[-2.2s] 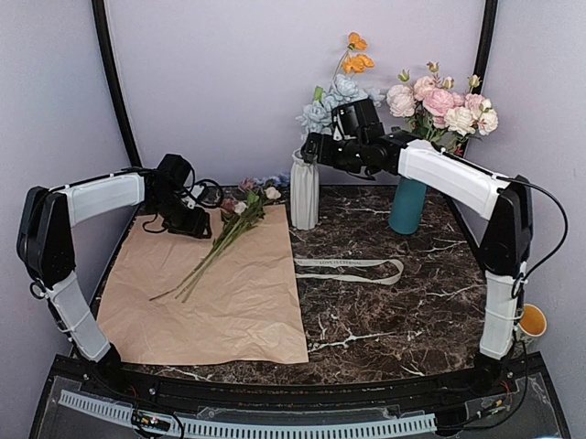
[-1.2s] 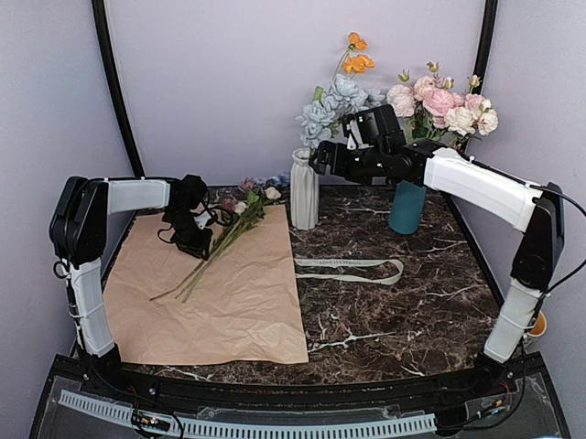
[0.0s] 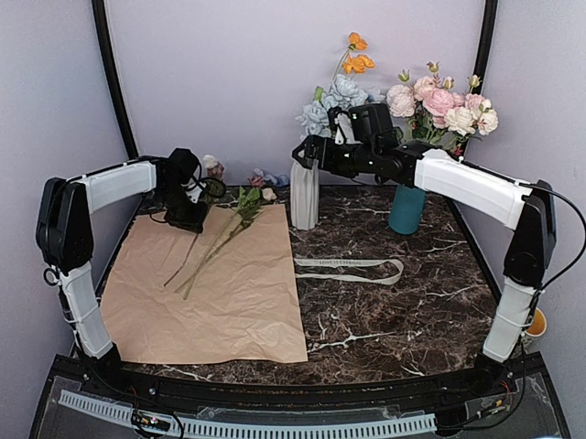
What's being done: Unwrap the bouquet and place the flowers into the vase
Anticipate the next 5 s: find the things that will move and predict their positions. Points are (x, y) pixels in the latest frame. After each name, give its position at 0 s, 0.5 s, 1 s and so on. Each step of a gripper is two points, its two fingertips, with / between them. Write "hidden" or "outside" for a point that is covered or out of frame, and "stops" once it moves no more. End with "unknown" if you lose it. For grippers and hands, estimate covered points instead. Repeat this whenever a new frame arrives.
white and dusty pink flower stem: (201, 212) (217, 161) (233, 121) (250, 98) (266, 76) (289, 65) (318, 62) (312, 97) (309, 117) (307, 129) (310, 127)
robot's left gripper: (198, 231)/(200, 231) (209, 189)/(210, 189) (232, 171)/(232, 171) (236, 177)/(237, 177) (213, 173)/(227, 174) (189, 185)/(210, 187) (193, 188)/(214, 191) (196, 188)/(217, 192) (194, 200)/(217, 205) (195, 229)/(215, 232) (193, 240)/(210, 241)
robot's right gripper: (293, 154)/(323, 162) (265, 151)/(290, 155) (244, 162)/(259, 163) (232, 160)/(238, 160) (241, 148)/(241, 148) (302, 65)/(302, 65) (316, 88)/(317, 88) (304, 116)/(311, 115) (300, 127)/(321, 124) (301, 124)/(317, 123) (282, 146)/(291, 146)

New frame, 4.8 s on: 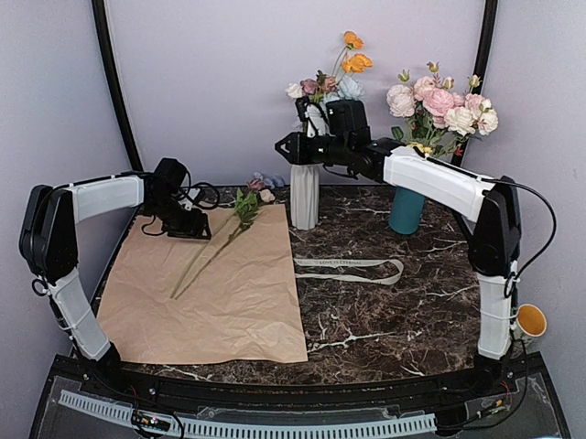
blue poppy stem with light green leaves: (230, 220) (230, 220) (227, 219) (224, 218) (220, 213) (215, 182) (218, 146) (209, 183) (199, 170) (212, 149) (229, 134)
mauve and cream rose stem with dark leaves: (236, 231) (236, 231) (235, 231) (233, 231) (232, 227) (234, 199) (246, 160) (233, 198) (209, 225) (203, 233) (203, 233)
robot's left gripper: (193, 236)/(210, 237) (191, 241)/(208, 242) (188, 247)/(203, 247) (194, 254)/(202, 254) (196, 253)/(198, 253) (194, 218)/(195, 218) (197, 199)/(198, 199) (188, 238)/(190, 238) (167, 219)/(170, 219) (183, 208)/(185, 209) (204, 201)/(205, 202)
robot's right gripper: (278, 146)/(288, 146) (303, 135)/(311, 136) (298, 142)/(306, 143) (287, 147)/(295, 148) (275, 142)/(284, 143) (268, 130)/(277, 131) (245, 145)/(255, 145) (227, 164)/(238, 163) (229, 167)/(241, 167) (224, 170)/(234, 170) (219, 157)/(225, 156)

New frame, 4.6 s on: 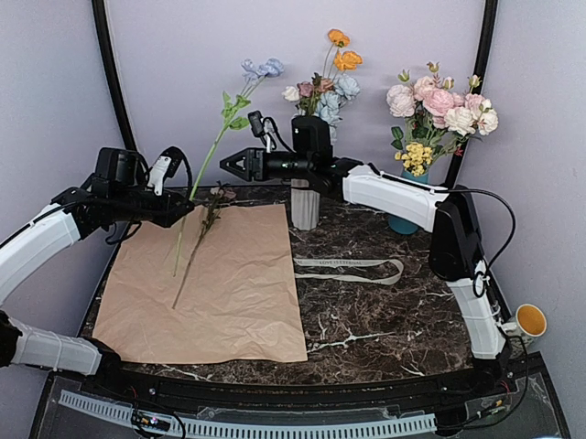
blue poppy stem with light green leaves: (218, 143) (233, 131) (235, 115) (241, 93) (274, 62) (312, 49) (316, 59) (305, 75) (296, 93) (298, 102) (298, 102)
robot's left gripper: (191, 206)/(193, 206) (206, 201)/(207, 201) (210, 199)/(211, 199) (203, 195)/(217, 200) (177, 182)/(205, 189) (174, 186)/(202, 192) (174, 186)/(202, 193) (175, 188)/(203, 195) (173, 189)/(201, 197) (176, 194)/(204, 202) (177, 198)/(205, 205)
robot's right gripper: (222, 165)/(230, 165) (219, 154)/(224, 154) (220, 146)/(221, 146) (220, 144)/(221, 144) (269, 71)/(269, 71) (313, 59)/(314, 59) (314, 76)/(314, 76) (303, 101)/(304, 100) (296, 129)/(300, 128) (290, 133)/(304, 129) (288, 139)/(307, 133)

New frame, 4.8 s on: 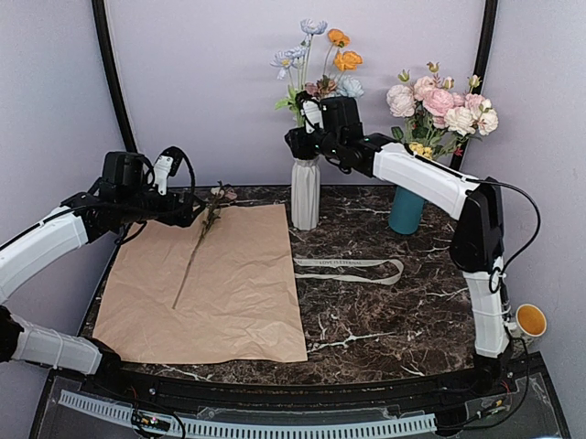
mauve and cream rose stem with dark leaves: (203, 233) (203, 233) (203, 233) (203, 233) (203, 233) (203, 233) (203, 233) (203, 233) (203, 226) (206, 184) (222, 149)
robot's left gripper: (177, 198)/(205, 205) (177, 198)/(205, 205) (179, 196)/(206, 203) (178, 195)/(206, 202) (175, 225)/(201, 227) (187, 251)/(201, 251) (190, 256)/(198, 256) (191, 259)/(195, 259) (193, 256)/(195, 256) (194, 218)/(196, 218) (208, 197)/(209, 197)
robot's right gripper: (287, 138)/(305, 133) (294, 133)/(303, 130) (294, 119)/(296, 119) (289, 125)/(294, 124) (272, 134)/(283, 129) (260, 151)/(272, 145) (257, 164)/(269, 158) (256, 166)/(268, 160) (252, 158)/(264, 152) (248, 153)/(264, 148) (232, 166)/(245, 162)

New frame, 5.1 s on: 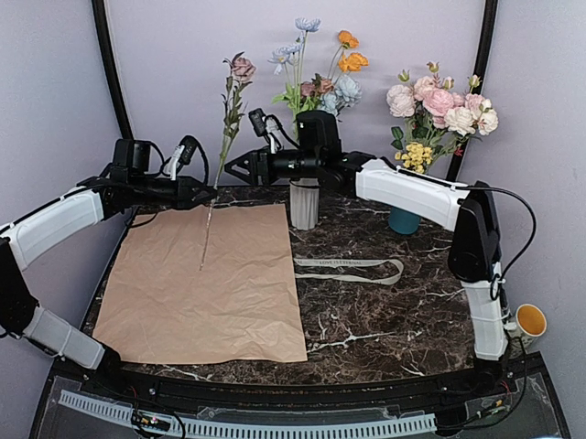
mauve and cream rose stem with dark leaves: (226, 140) (240, 136) (244, 129) (263, 98) (300, 64) (315, 60) (307, 74) (302, 95) (299, 118) (296, 121) (295, 121)
robot's left gripper: (215, 194)/(216, 194) (227, 197)/(228, 198) (221, 195)/(233, 198) (193, 182)/(219, 187) (186, 192)/(214, 195) (181, 192)/(210, 197) (180, 194)/(208, 200) (180, 194)/(209, 201) (178, 196)/(208, 202) (179, 198)/(208, 205) (180, 194)/(211, 201)
robot's right gripper: (226, 169)/(238, 164) (225, 166)/(229, 165) (231, 168)/(231, 168) (252, 133)/(252, 133) (295, 90)/(295, 90) (310, 76)/(310, 76) (309, 92)/(310, 92) (301, 119)/(301, 119) (296, 143)/(296, 143) (286, 149)/(298, 146) (287, 118)/(311, 113)

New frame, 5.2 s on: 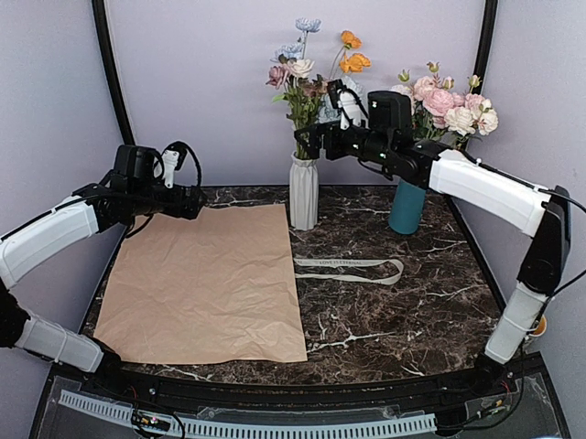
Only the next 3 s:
robot's left gripper: (173, 191)/(205, 198) (140, 212)/(173, 216) (126, 244)/(157, 246) (128, 243)/(158, 244) (135, 236)/(163, 237) stops
robot's right gripper: (295, 134)/(328, 128) (350, 220)/(384, 211) (404, 239)/(441, 236) (430, 227)/(464, 228) (435, 233)/(467, 232) (433, 230)/(463, 228) (433, 229)/(463, 227)

